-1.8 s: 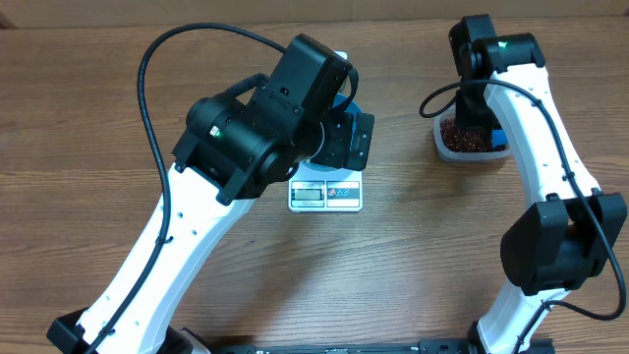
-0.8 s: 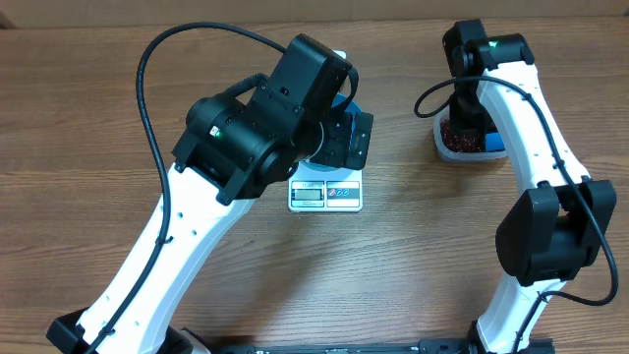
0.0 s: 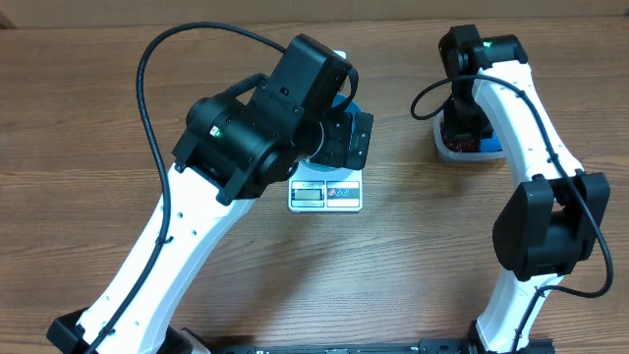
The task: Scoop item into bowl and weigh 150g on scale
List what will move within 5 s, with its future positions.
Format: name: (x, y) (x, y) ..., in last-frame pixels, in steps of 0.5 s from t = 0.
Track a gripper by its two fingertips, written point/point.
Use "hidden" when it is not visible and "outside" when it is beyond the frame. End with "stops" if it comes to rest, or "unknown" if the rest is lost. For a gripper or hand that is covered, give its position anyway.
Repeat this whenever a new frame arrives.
robot's right gripper: (477, 139)/(478, 139) (472, 141)/(472, 141) (468, 143)/(468, 143) (473, 143)/(473, 143) (474, 144)/(474, 144) (472, 146)/(472, 146) (479, 150)/(479, 150) (469, 162)/(469, 162) (473, 162)/(473, 162) (488, 161)/(488, 161) (485, 159)/(485, 159)

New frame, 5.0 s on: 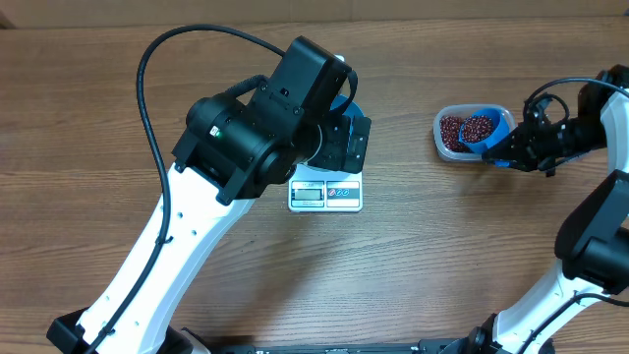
blue measuring scoop: (486, 134) (480, 126) (484, 117) (487, 113) stops
robot's left gripper: (298, 130)/(359, 140) (298, 130)/(359, 140) (299, 128)/(361, 139) (300, 125)/(362, 136) (321, 139)/(344, 145) (334, 157)/(334, 157) (346, 174)/(347, 174) (347, 180)/(347, 180) (349, 181)/(349, 181) (344, 183)/(344, 183) (328, 199)/(328, 199)
robot's right gripper: (485, 159)/(485, 159) (483, 150)/(483, 150) (490, 143)/(490, 143) (494, 139)/(494, 139) stops

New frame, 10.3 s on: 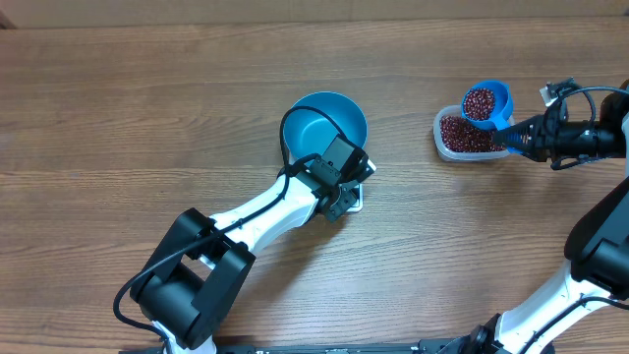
robot's left gripper: (334, 192)/(334, 192) (332, 191)/(332, 191) (332, 191)/(332, 191) (331, 192)/(331, 192) (330, 196)/(330, 197) (331, 184)/(331, 184) (317, 165)/(332, 179) (302, 155)/(344, 190) (293, 172)/(338, 204) (273, 209)/(314, 248) (268, 204)/(302, 247)

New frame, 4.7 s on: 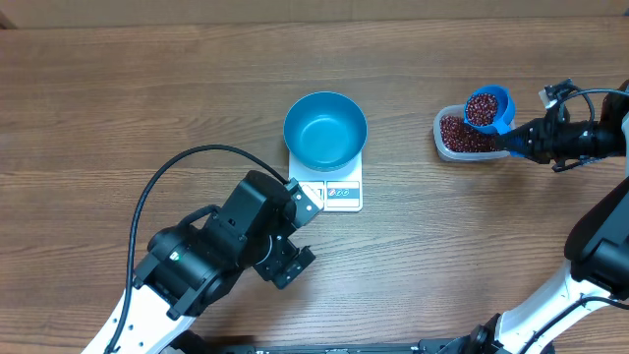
robot's left gripper: (265, 207)/(303, 250) (263, 211)/(297, 254) (268, 211)/(301, 254) (262, 209)/(294, 251) (269, 210)/(293, 255) (271, 200)/(294, 244) (266, 197)/(291, 240) (265, 197)/(291, 240) (265, 197)/(291, 239) (265, 194)/(291, 237) (270, 194)/(292, 240)

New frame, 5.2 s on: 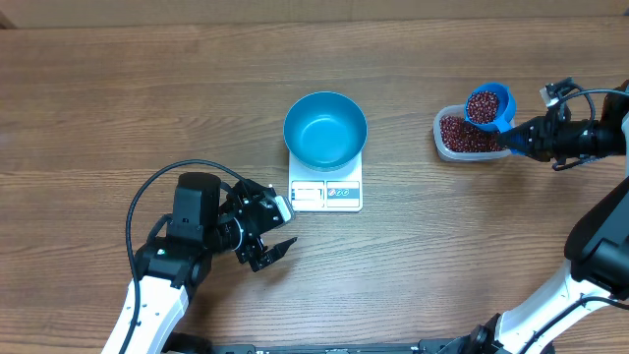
blue measuring scoop: (492, 112) (492, 112) (492, 112) (491, 114) (494, 113) (503, 92) (485, 81) (446, 73) (405, 85) (383, 94) (366, 102)
robot's right gripper: (498, 141)/(498, 141) (498, 141)/(498, 141) (498, 141)/(498, 141) (498, 141)/(498, 141) (501, 139)/(501, 139) (513, 120)/(513, 120) (489, 108)/(489, 108) (451, 103)/(451, 103) (412, 115)/(412, 115) (389, 124)/(389, 124) (375, 130)/(375, 130)

